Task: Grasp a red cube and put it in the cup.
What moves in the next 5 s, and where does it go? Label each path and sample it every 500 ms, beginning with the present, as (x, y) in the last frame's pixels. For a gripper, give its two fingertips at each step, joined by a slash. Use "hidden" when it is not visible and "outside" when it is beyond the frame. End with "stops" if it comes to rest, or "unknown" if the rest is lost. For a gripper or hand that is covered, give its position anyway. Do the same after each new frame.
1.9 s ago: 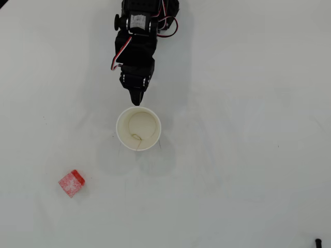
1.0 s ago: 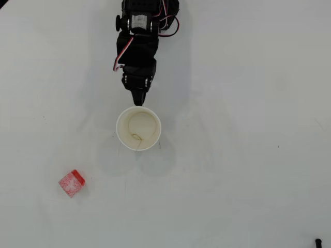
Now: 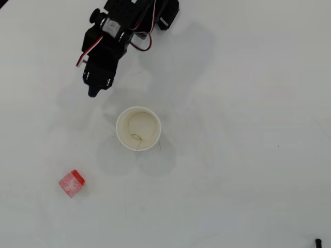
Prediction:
gripper: (93, 94)/(93, 94) (75, 123)/(75, 123) (51, 152)/(52, 153) (57, 172)/(75, 185) (61, 180)/(80, 192) (44, 182)/(64, 194) (45, 186)/(66, 197) (61, 193)/(82, 202) (46, 199)/(68, 210) (52, 191)/(74, 201) (59, 185)/(79, 195)

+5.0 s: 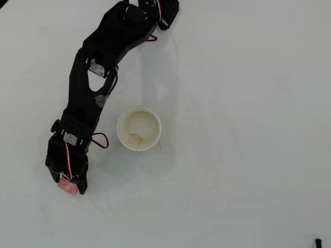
red cube: (69, 184) (67, 183) (62, 181) (72, 172) (96, 162) (124, 149) (138, 141) (141, 136) (141, 131) (144, 130) (144, 128)
gripper: (59, 185)/(79, 195) (57, 183)/(68, 188) (56, 184)/(67, 189) (67, 178)/(80, 183) (89, 168)/(103, 172) (116, 157)/(130, 159) (134, 153)/(149, 154) (123, 144)/(138, 146) (133, 140)/(147, 142) (136, 141)/(151, 142) (127, 139)/(153, 143)

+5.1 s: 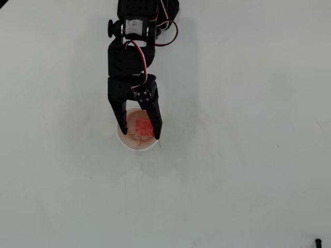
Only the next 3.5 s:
gripper: (127, 137)/(152, 142) (97, 122)/(109, 134) (88, 100)/(88, 100) (109, 94)/(109, 94) (130, 94)/(130, 94) (141, 91)/(141, 91) (149, 95)/(149, 95) (150, 96)/(150, 96)

